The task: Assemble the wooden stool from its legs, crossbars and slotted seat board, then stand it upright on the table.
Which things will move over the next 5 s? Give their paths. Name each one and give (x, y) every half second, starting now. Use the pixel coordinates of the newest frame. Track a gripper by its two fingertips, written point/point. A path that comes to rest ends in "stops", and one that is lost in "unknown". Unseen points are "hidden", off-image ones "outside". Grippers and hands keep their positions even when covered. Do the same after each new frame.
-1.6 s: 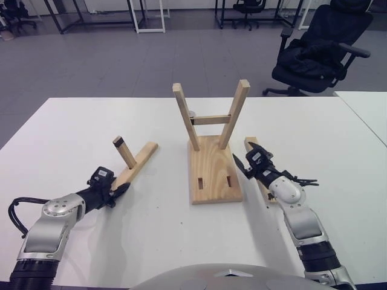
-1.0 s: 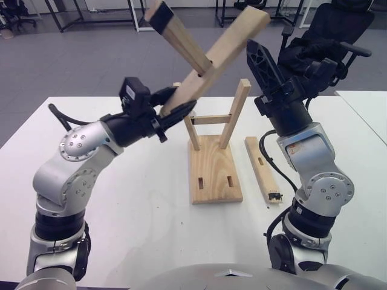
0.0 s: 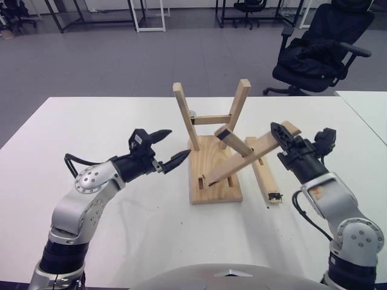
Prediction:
wooden leg with crossbar: (248, 152) (249, 151) (251, 150) (252, 150) (253, 152) (256, 146) stops
slotted wooden leg: (263, 169) (263, 169) (263, 169) (263, 169) (263, 169) (263, 169) (265, 169) (268, 169) (258, 111) (219, 30) (173, 43)
left gripper: (172, 130)/(191, 150) (165, 129)/(186, 146) (159, 128)/(182, 141) (154, 128)/(178, 138) (154, 130)/(178, 140) (154, 127)/(178, 137) (153, 124)/(177, 134) (153, 121)/(176, 131) (149, 71)/(171, 78) (154, 0)/(171, 0) (157, 3)/(169, 1)
right gripper: (272, 123)/(282, 126) (269, 120)/(281, 124) (266, 117)/(280, 122) (264, 117)/(278, 121) (261, 123)/(277, 127) (265, 77)/(287, 74) (264, 114)/(284, 110) (263, 151)/(281, 146) (251, 120)/(271, 109) (220, 52)/(243, 30) (201, 73)/(218, 45)

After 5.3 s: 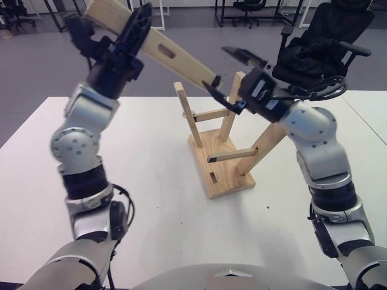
wooden stool seat with two attached legs: (218, 144) (218, 144) (210, 142) (202, 140) (198, 138) (200, 136) (201, 133) (201, 133) (201, 133) (203, 126) (199, 136)
wooden leg with crossbar: (256, 147) (257, 148) (241, 149) (225, 149) (216, 148) (219, 145) (222, 141) (223, 140) (223, 140) (225, 132) (195, 144)
slotted wooden leg: (154, 45) (158, 138) (158, 140) (158, 142) (161, 142) (167, 140) (172, 138) (173, 136) (172, 135) (176, 129) (158, 128)
left gripper: (139, 7)/(150, 3) (146, 118)/(155, 114) (146, 120)/(158, 117) (147, 122)/(160, 119) (150, 122)/(163, 120) (156, 120)/(170, 118) (163, 118)/(176, 117) (155, 82)/(181, 83) (154, 77)/(177, 85) (151, 42)/(176, 46) (114, 90)/(136, 88)
right gripper: (202, 81)/(221, 48) (263, 164)/(279, 151) (250, 117)/(275, 103) (237, 69)/(270, 56) (222, 55)/(256, 40) (206, 89)/(228, 73) (190, 123)/(200, 105) (188, 112)/(198, 88) (218, 97)/(236, 88) (232, 58)/(252, 53) (203, 100)/(219, 83)

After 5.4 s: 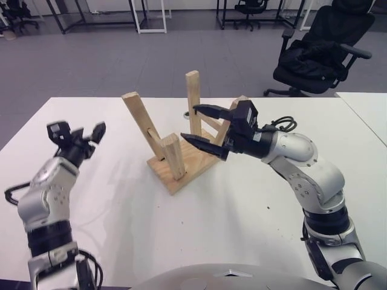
wooden stool seat with two attached legs: (197, 144) (205, 149) (208, 154) (212, 156) (216, 171) (216, 176) (215, 170) (215, 140) (215, 132) (214, 138) (213, 145)
wooden leg with crossbar: (171, 155) (166, 156) (165, 157) (169, 139) (173, 143) (173, 145) (172, 146) hidden hidden hidden hidden
slotted wooden leg: (145, 126) (161, 122) (170, 121) (177, 121) (179, 159) (178, 169) (176, 169) (172, 169) (170, 172) (169, 178) (168, 184)
left gripper: (83, 128)/(104, 122) (130, 143)/(147, 148) (136, 163)/(154, 174) (141, 169)/(158, 179) (142, 170)/(156, 188) (153, 175)/(164, 194) (163, 172)/(171, 186) (157, 130)/(162, 128) (140, 123)/(150, 116) (117, 140)/(134, 136) (94, 156)/(119, 155)
right gripper: (180, 134)/(193, 107) (209, 139)/(221, 122) (242, 167)/(255, 154) (252, 181)/(264, 168) (260, 191)/(270, 172) (252, 194)/(263, 176) (246, 184)/(256, 171) (260, 129)/(267, 131) (273, 118)/(283, 125) (285, 137)/(302, 141) (298, 155)/(320, 157)

